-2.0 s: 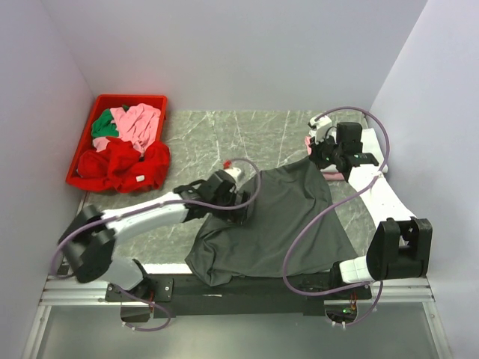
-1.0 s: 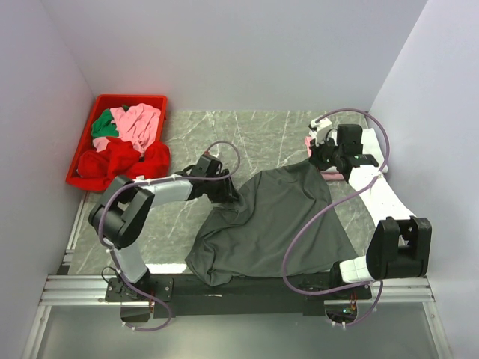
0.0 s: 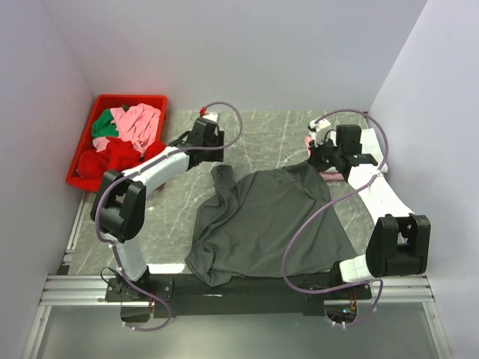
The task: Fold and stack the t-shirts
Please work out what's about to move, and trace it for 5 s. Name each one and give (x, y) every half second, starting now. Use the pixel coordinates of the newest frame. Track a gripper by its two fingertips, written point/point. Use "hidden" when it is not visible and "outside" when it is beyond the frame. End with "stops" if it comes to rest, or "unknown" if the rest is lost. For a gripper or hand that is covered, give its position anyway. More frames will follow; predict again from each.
dark grey t-shirt: (271, 226) (271, 226) (269, 224) (268, 220) (273, 223) (276, 226) (277, 229) stops
robot's left gripper: (207, 154)/(220, 155) (211, 177)/(223, 175) (220, 181)/(220, 181) (227, 147)/(227, 147) (205, 169)/(205, 169) (211, 188)/(211, 188) (243, 226)/(243, 226) (229, 236)/(241, 241) (237, 225)/(248, 234) (257, 213)/(261, 229) (260, 218)/(262, 232)

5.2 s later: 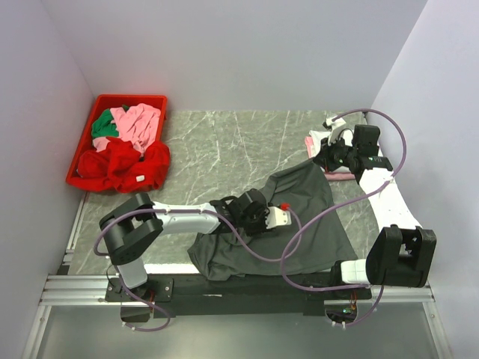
dark grey t-shirt: (279, 232) (279, 232) (275, 222) (271, 212) (259, 193) (257, 189) (257, 189) (257, 200) (257, 210) (257, 218) (257, 218)
robot's left gripper: (263, 219)/(264, 229) (257, 221)/(258, 229) (254, 222)/(254, 222) (225, 177)/(225, 177) (156, 121)/(156, 121) (59, 109)/(59, 109) (59, 136)/(59, 136) (198, 127)/(198, 127) (207, 137)/(207, 137) (197, 145)/(208, 144) (197, 145)/(205, 144)
robot's right gripper: (314, 159)/(314, 159) (314, 160)/(314, 160) (314, 160)/(314, 160) (318, 151)/(318, 151) (358, 90)/(358, 90) (437, 82)/(437, 82) (439, 95)/(439, 95) (333, 132)/(333, 132) (313, 153)/(313, 153) (311, 150)/(311, 150) (311, 150)/(311, 150)

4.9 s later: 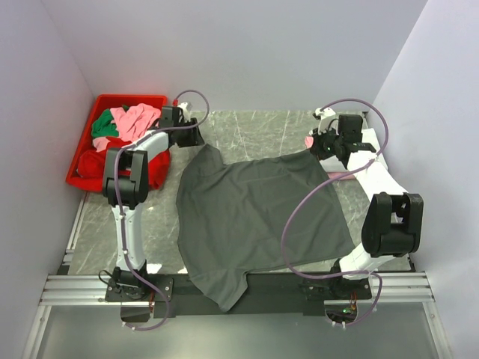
dark grey t-shirt: (257, 218) (257, 218) (257, 218) (249, 185) (250, 157) (255, 169) (250, 193) (258, 191) (265, 189) (252, 203) (244, 208)
robot's left gripper: (195, 144)/(204, 143) (197, 151)/(205, 151) (203, 154)/(203, 154) (193, 127)/(193, 127) (177, 132)/(177, 132) (194, 110)/(194, 110) (208, 154)/(208, 154) (184, 142)/(184, 142) (168, 154)/(168, 154) (169, 81)/(169, 81) (190, 156)/(190, 156)
robot's right gripper: (311, 150)/(311, 150) (310, 151)/(310, 151) (310, 151)/(310, 151) (318, 138)/(318, 138) (335, 124)/(335, 124) (333, 131)/(333, 131) (328, 138)/(328, 138) (338, 123)/(338, 123) (369, 106)/(369, 106) (359, 98)/(359, 98) (325, 154)/(325, 154)

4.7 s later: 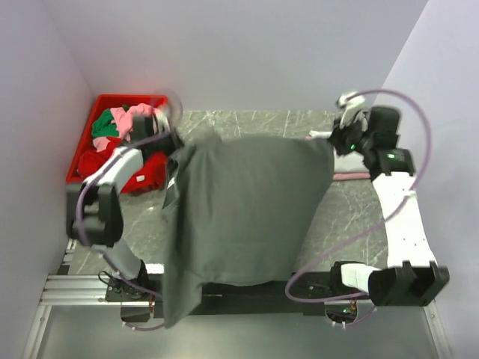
dark grey t-shirt: (240, 214) (247, 203) (249, 191) (236, 162) (244, 190) (251, 217) (245, 203) (242, 194) stops
robot's left gripper: (195, 149)/(195, 149) (187, 140)/(187, 140) (173, 142)/(173, 142) (123, 123)/(123, 123) (119, 109)/(119, 109) (196, 140)/(196, 140) (190, 129)/(190, 129) (191, 130)/(191, 130) (188, 126)/(188, 126) (191, 126)/(191, 126) (189, 130)/(189, 130)
robot's right gripper: (328, 138)/(328, 138) (325, 151)/(325, 151) (340, 127)/(340, 127) (399, 90)/(399, 90) (410, 80)/(410, 80) (323, 136)/(323, 136) (311, 137)/(311, 137) (311, 131)/(311, 131) (308, 133)/(308, 133) (308, 129)/(308, 129) (308, 134)/(308, 134)

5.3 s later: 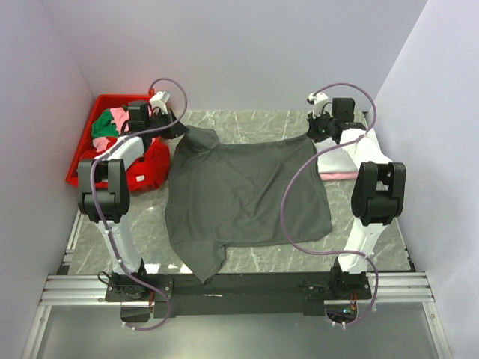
robot's left gripper: (188, 130)/(188, 130) (183, 128)/(183, 128) (185, 125)/(185, 125) (183, 117)/(183, 117) (183, 117)/(183, 117) (184, 128)/(184, 128) (183, 124)/(183, 124) (182, 129)/(182, 129) (181, 133)/(181, 133) (180, 139)/(180, 139) (178, 142)/(178, 142)
robot's right gripper: (308, 134)/(308, 134) (311, 142)/(311, 142) (308, 134)/(308, 134) (303, 130)/(303, 130) (303, 129)/(303, 129) (300, 136)/(300, 136) (300, 137)/(300, 137) (303, 137)/(303, 137) (309, 139)/(309, 139) (308, 142)/(308, 142) (308, 148)/(308, 148)

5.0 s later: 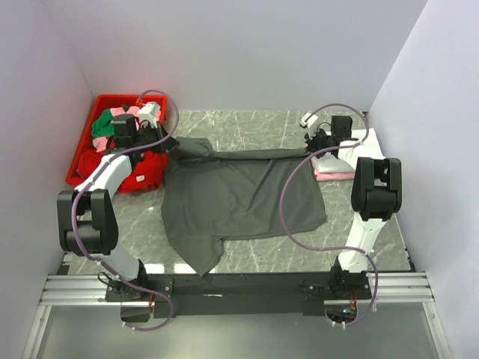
robot's left gripper: (178, 143)/(178, 143) (181, 146)/(181, 146) (181, 154)/(181, 154) (179, 155)/(179, 155) (178, 158)/(178, 158) (187, 166)/(187, 166) (182, 179)/(197, 182) (191, 167)/(204, 173) (197, 171)/(205, 176) (209, 177)/(209, 177) (209, 188)/(219, 196)
robot's right gripper: (308, 148)/(308, 148) (308, 151)/(308, 151) (308, 152)/(308, 152) (308, 155)/(312, 150) (311, 162)/(317, 156) (307, 167)/(312, 161) (306, 169)/(311, 163) (305, 170)/(310, 164) stops

